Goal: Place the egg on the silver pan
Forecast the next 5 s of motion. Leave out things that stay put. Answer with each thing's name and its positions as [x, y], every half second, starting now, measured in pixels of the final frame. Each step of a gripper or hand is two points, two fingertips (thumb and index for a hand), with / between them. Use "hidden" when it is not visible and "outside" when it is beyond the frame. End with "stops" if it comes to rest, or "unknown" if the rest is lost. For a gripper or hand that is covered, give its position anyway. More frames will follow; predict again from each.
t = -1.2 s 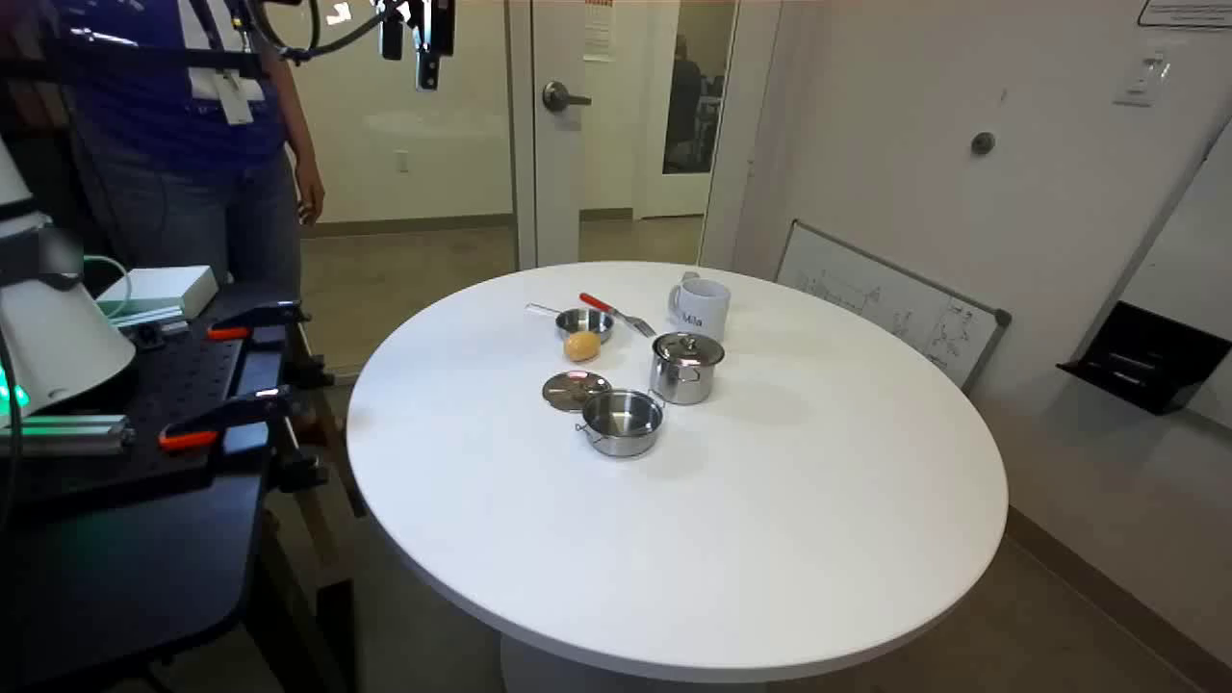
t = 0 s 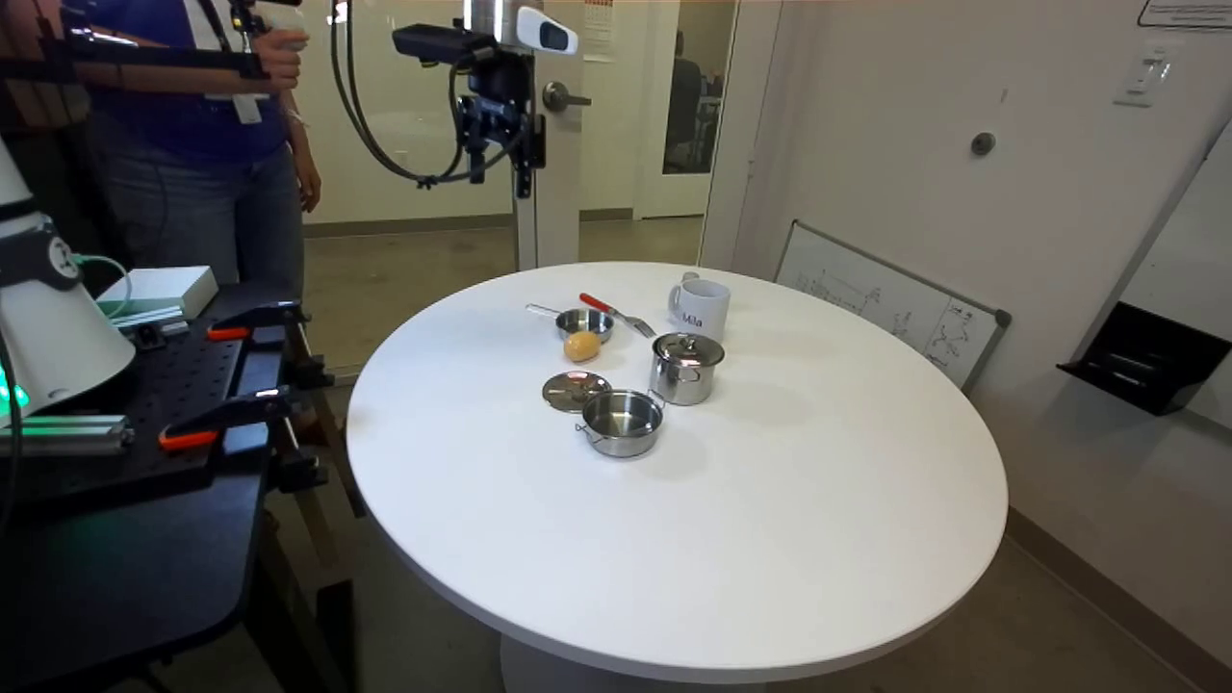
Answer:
human hand on the left: [281, 31]/[306, 37] [230, 22]/[253, 29] [179, 13]/[200, 21] [145, 5]/[166, 14] [168, 8]/[192, 15] [176, 25]/[199, 33] [181, 50]/[205, 59] [182, 73]/[205, 83] [185, 74]/[208, 86] [187, 71]/[212, 82] [171, 46]/[195, 55]
gripper: [522, 202]/[481, 186] [557, 218]/[518, 202] [559, 235]/[521, 221] [579, 288]/[543, 273] [588, 309]/[552, 293] [591, 324]/[555, 308] [594, 341]/[558, 323] [596, 354]/[561, 336] [599, 366]/[564, 347] [604, 370]/[578, 356] [602, 367]/[584, 357]

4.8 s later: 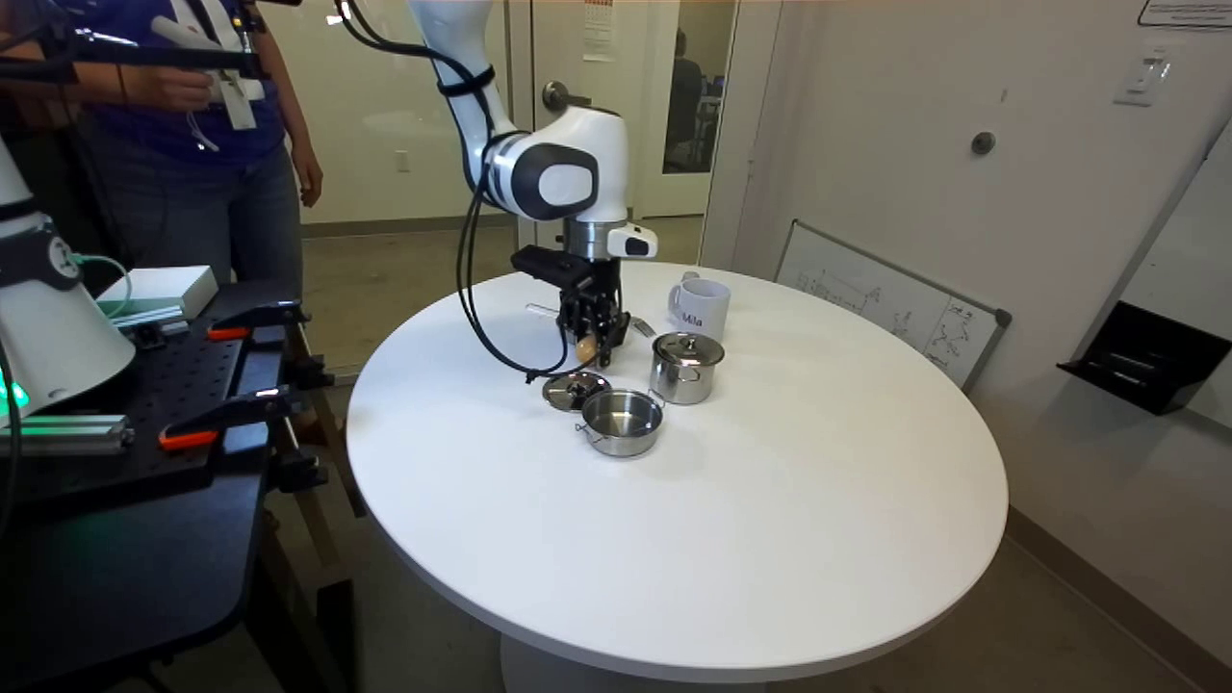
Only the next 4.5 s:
tan egg: [589, 348] [592, 332] [593, 304] [578, 295] [578, 298] [579, 311] [582, 317] stops
human hand on the left: [187, 69]/[212, 79] [148, 12]/[170, 18] outside [212, 23]/[237, 35] [215, 38]/[241, 50] [214, 46]/[240, 57] [212, 43]/[237, 55] [204, 31]/[228, 41] [193, 15]/[215, 23] [183, 0]/[204, 6]
gripper: [602, 367]/[584, 358] [605, 356]/[586, 347] [610, 314]/[591, 307] [592, 306]/[571, 299] [594, 311]/[574, 304] [593, 326]/[574, 318] [600, 331]/[572, 320] [612, 332]/[573, 317] [626, 315]/[585, 301] [637, 285]/[596, 273]

